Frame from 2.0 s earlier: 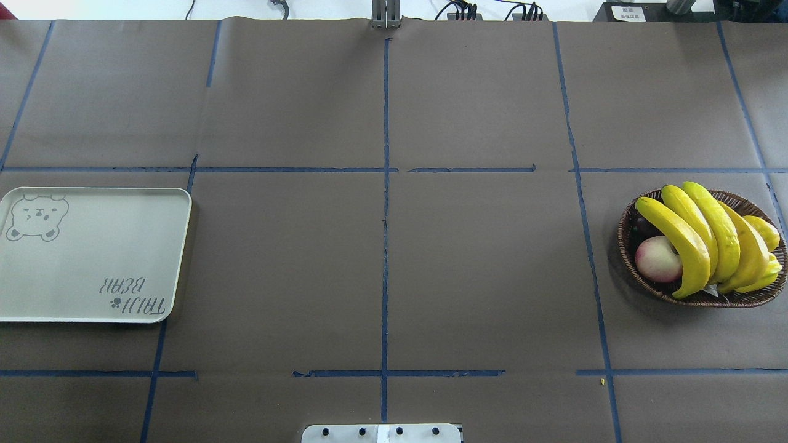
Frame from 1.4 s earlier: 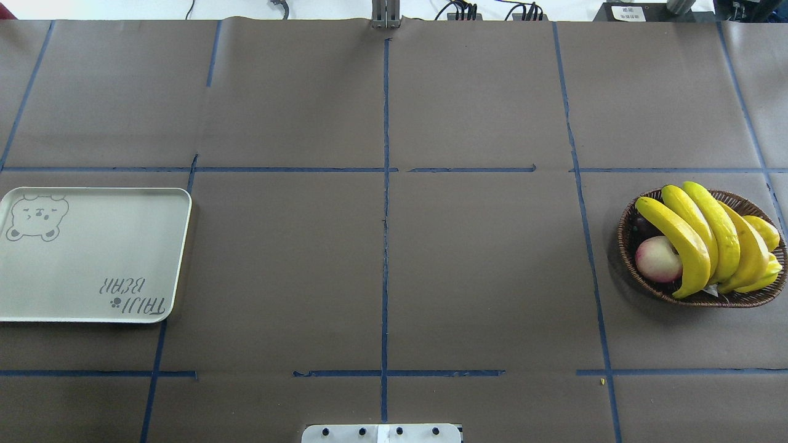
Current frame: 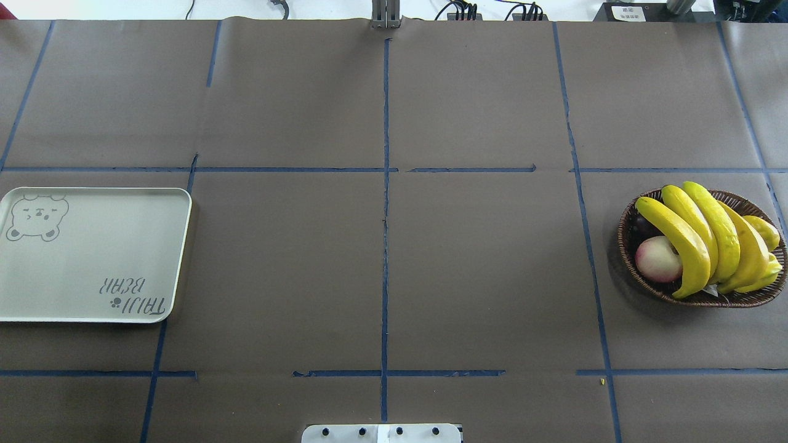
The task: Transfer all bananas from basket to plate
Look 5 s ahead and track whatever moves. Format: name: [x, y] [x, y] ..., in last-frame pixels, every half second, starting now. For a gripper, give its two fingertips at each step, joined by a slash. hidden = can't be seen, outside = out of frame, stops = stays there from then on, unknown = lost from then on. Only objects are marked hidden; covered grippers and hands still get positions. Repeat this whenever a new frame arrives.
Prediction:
smooth yellow banana: [681, 242] [681, 242] [681, 242] [681, 242] [681, 242] [681, 242] [680, 243] [681, 243] [686, 241] [685, 232] [634, 214]
robot's right gripper: outside outside [728, 192]/[771, 195] [697, 230]/[740, 227] [674, 254]/[710, 248] [679, 263]/[714, 256] [681, 265]/[714, 259] [684, 264]/[708, 260] [690, 264]/[707, 261] [701, 259]/[718, 256] [645, 225]/[661, 223]

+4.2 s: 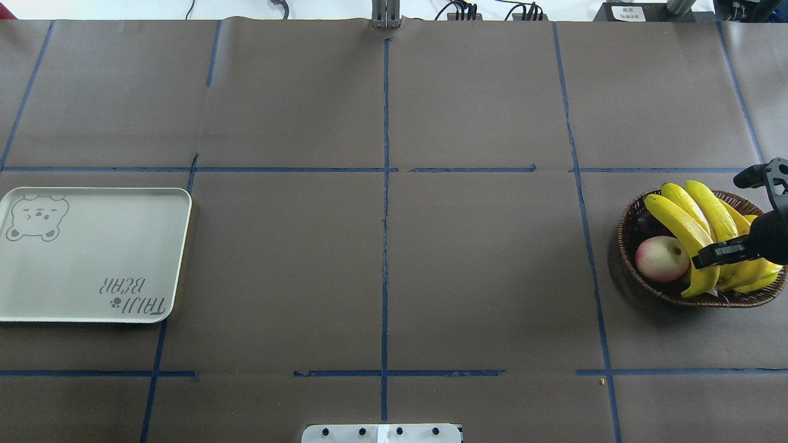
smooth yellow banana: [689, 240] [681, 226] [586, 203] [478, 178] [438, 186] [404, 197] [382, 205] [379, 208] [376, 210] [371, 209] [319, 212]
robot's left gripper: outside outside outside [91, 116]/[128, 101] [178, 118]/[204, 85] [280, 140]/[305, 102] [340, 168]/[369, 132] [363, 196]/[392, 163] [373, 193]/[390, 175] [374, 190]/[385, 180] [355, 184]/[367, 175]
robot's right gripper: [695, 263]/[712, 260] [694, 251]/[711, 248] [587, 208]/[603, 207] [475, 198]/[492, 202] [408, 213]/[426, 216] [384, 228]/[402, 232] [373, 235]/[391, 238] [368, 237]/[386, 240] [368, 238]/[386, 241] [360, 236]/[398, 244] [358, 232]/[408, 242]

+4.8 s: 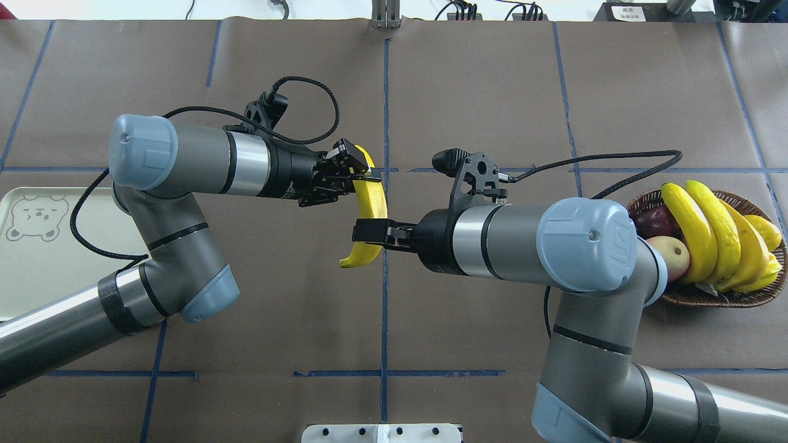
smooth yellow banana: [368, 208] [253, 217] [137, 226] [62, 235] [36, 245] [25, 252] stops
robot's left gripper: [369, 187]/[380, 177] [298, 181]/[311, 174] [146, 204]/[161, 199] [64, 210]/[79, 207] [44, 221]/[59, 218] [26, 232]/[43, 229] [33, 224]/[76, 214] [64, 185]/[103, 168] [88, 159]/[125, 137] [93, 154]/[129, 129] [95, 156]/[131, 131]
robot's right gripper: [356, 234]/[405, 244] [374, 231]/[423, 241] [432, 205]/[478, 218] [511, 173]/[554, 191] [531, 163]/[573, 183] [546, 157]/[588, 178] [582, 158]/[624, 176] [658, 190]/[703, 195] [753, 231]/outside [762, 231]/outside [744, 251]/[779, 263]

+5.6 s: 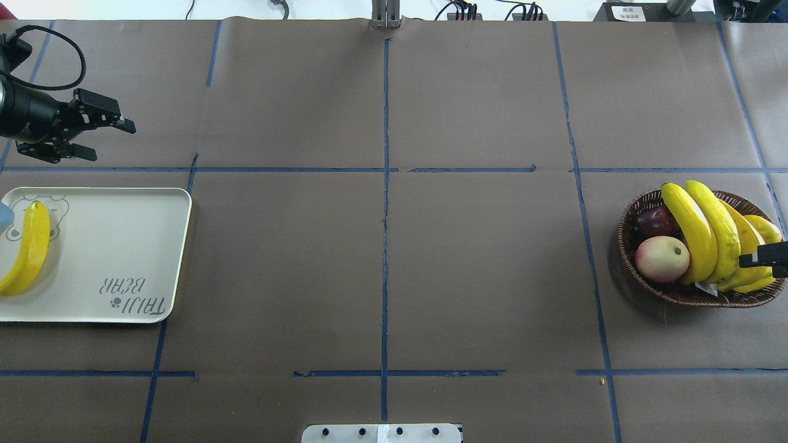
golden yellow banana: [746, 246] [754, 234] [763, 222] [735, 193] [667, 145] [544, 145] [413, 160] [392, 173] [389, 175] stops
robot's left gripper: [98, 154]/[134, 130] [97, 155]/[134, 130] [97, 155]/[133, 130] [98, 154]/[134, 129] [119, 149]/[155, 125] [178, 135]/[213, 105] [237, 131]/[270, 96] [309, 149]/[343, 110] [360, 167]/[396, 130] [388, 162]/[414, 136] [394, 155]/[407, 143]
robot's right gripper: [740, 261]/[772, 271] [748, 260]/[763, 265] [761, 253]/[775, 258] outside [702, 170]/[714, 174] [526, 157]/[542, 160] [405, 188]/[423, 192] [384, 203]/[403, 206] [381, 206]/[399, 209] [380, 205]/[398, 209] [378, 206]/[405, 211]

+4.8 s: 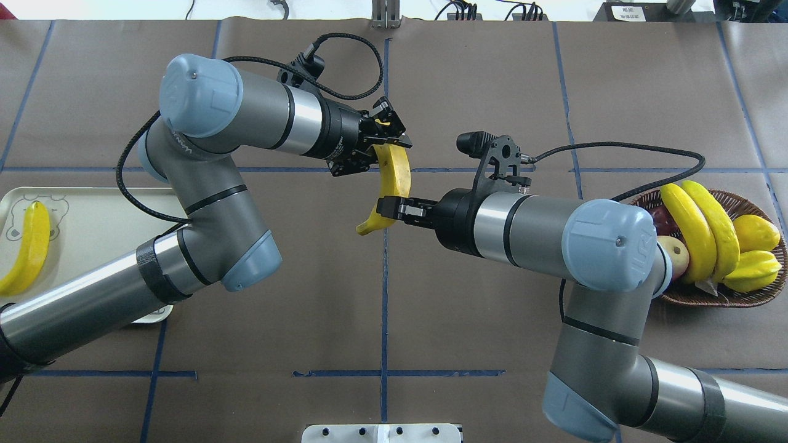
golden yellow banana: [389, 175] [381, 174] [283, 174] [134, 203] [62, 233] [68, 241] stops
robot's left gripper: [396, 157]/[408, 144] [389, 153]/[402, 140] [297, 157]/[310, 147] [147, 187]/[161, 181] [77, 215]/[91, 210] [60, 215]/[81, 208] [59, 203]/[101, 189] [110, 175]/[149, 158] [147, 177]/[185, 158] [155, 179]/[193, 160] [156, 179]/[194, 160]
robot's right gripper: [380, 205]/[399, 209] [375, 207]/[421, 215] [399, 205]/[452, 216] [458, 177]/[510, 193] [475, 173]/[526, 190] [505, 177]/[555, 193] [588, 189]/[637, 196] [683, 220]/[732, 216] [722, 242]/[767, 233] [728, 247]/[764, 240] [719, 251]/[755, 244]

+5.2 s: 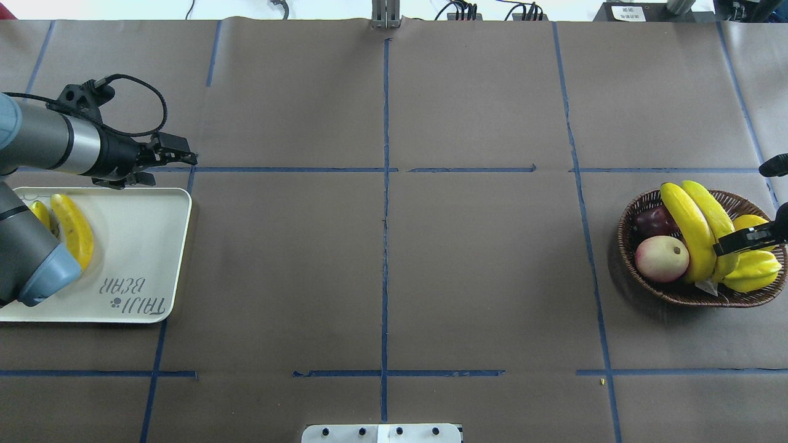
bright yellow banana: [718, 228] [718, 228] [718, 228] [719, 228] [729, 222] [759, 201] [748, 154] [572, 165] [445, 193] [411, 224] [401, 233]
robot's left gripper: [156, 179]/[195, 160] [157, 180]/[196, 161] [161, 179]/[199, 160] [162, 179]/[200, 160] [162, 179]/[200, 160] [162, 179]/[200, 160] [169, 177]/[207, 158] [204, 170]/[240, 145] [269, 160]/[303, 126] [346, 187]/[384, 154] [386, 210]/[425, 179]
robot's right gripper: [717, 250]/[752, 244] [719, 252]/[755, 245] [719, 252]/[754, 246] [715, 250]/[747, 244] [716, 247]/[738, 243] [753, 222]/[770, 220] [737, 171]/[753, 171] [535, 157]/[551, 162] [423, 222]/[441, 226] [397, 253]/[415, 256] [385, 260]/[403, 263]

